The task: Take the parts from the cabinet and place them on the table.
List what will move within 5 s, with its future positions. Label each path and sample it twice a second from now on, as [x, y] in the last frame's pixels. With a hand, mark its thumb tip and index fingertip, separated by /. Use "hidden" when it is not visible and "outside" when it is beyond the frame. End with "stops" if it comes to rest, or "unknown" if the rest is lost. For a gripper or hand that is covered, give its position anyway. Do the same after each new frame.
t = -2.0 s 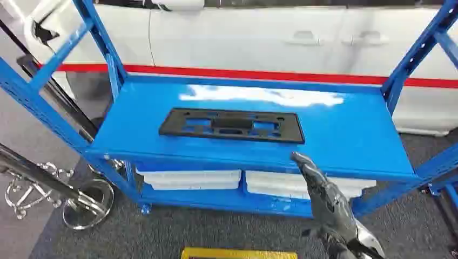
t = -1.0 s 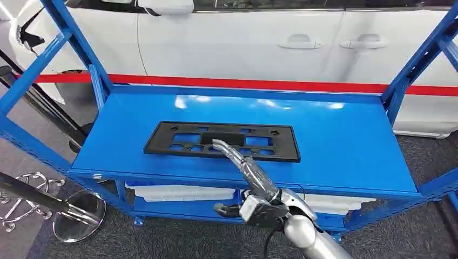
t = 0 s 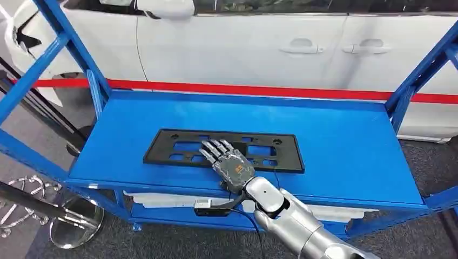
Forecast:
black license plate holder: [225, 150] [232, 149] [232, 143] [273, 145] [326, 150] [284, 219] [241, 249] [229, 249] [229, 247] [232, 245] [233, 244]
right robot hand: [222, 185]/[200, 151] [237, 169]/[223, 135] [255, 153]/[249, 134] [265, 158]/[259, 143] [273, 167]/[264, 154] [253, 213]/[246, 198] [240, 242]/[235, 227] [237, 250]/[233, 236] stops

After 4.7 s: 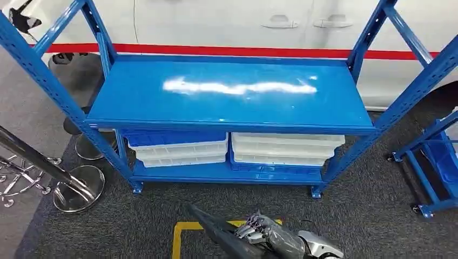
black license plate holder: [233, 244] [233, 245] [234, 245] [235, 245] [242, 243] [248, 240] [250, 241] [252, 242] [242, 247] [236, 247] [249, 246]
right robot hand: [239, 248]/[235, 233] [239, 248]/[235, 234] [239, 249]/[235, 235] [239, 250]/[235, 235] [242, 246]/[239, 231] [248, 242]/[245, 227] [250, 242]/[247, 227] [250, 243]/[248, 228] [237, 245]/[233, 230] stops

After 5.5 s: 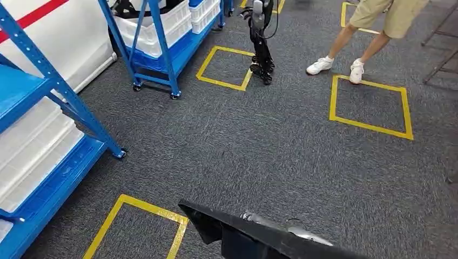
black license plate holder: [266, 245] [278, 243] [284, 243] [286, 241] [289, 237] [291, 232] [292, 229] [292, 228] [290, 227] [290, 221] [293, 220]
right robot hand: [238, 243]/[233, 226] [232, 248]/[224, 231] [230, 250]/[222, 232] [229, 249]/[221, 231] [227, 249]/[220, 229] [225, 250]/[218, 228] [223, 252]/[216, 229] [221, 254]/[214, 232] stops

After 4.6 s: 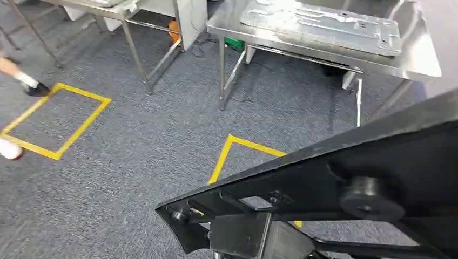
black license plate holder: [290, 220] [294, 220] [289, 223] [288, 224] [286, 230] [283, 230] [282, 227] [281, 228] [283, 228] [285, 228] [293, 220]
right robot hand: [218, 254]/[211, 233] [219, 253]/[212, 233] [217, 254]/[211, 233] [217, 254]/[211, 234] [217, 256]/[211, 237] [218, 256]/[213, 237] [219, 255]/[213, 235] [220, 254]/[214, 235] [220, 254]/[214, 235] [219, 254]/[214, 235] [230, 244]/[224, 224]

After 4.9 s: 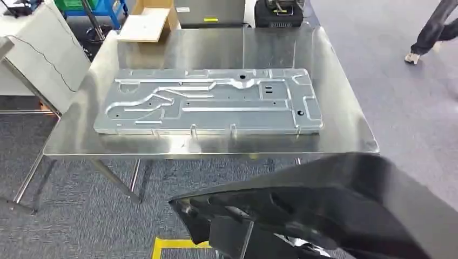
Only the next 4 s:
black license plate holder: [286, 229] [322, 183] [326, 116] [263, 87] [237, 119] [229, 124] [224, 114] [212, 104] [210, 104]
right robot hand: [220, 254]/[214, 235] [271, 202]/[264, 183] [314, 139]/[308, 118] [295, 103]/[294, 85] [262, 118]/[260, 104] [258, 120]/[254, 106] [250, 110]/[247, 90] [238, 96]/[236, 65] [248, 87]/[249, 49]

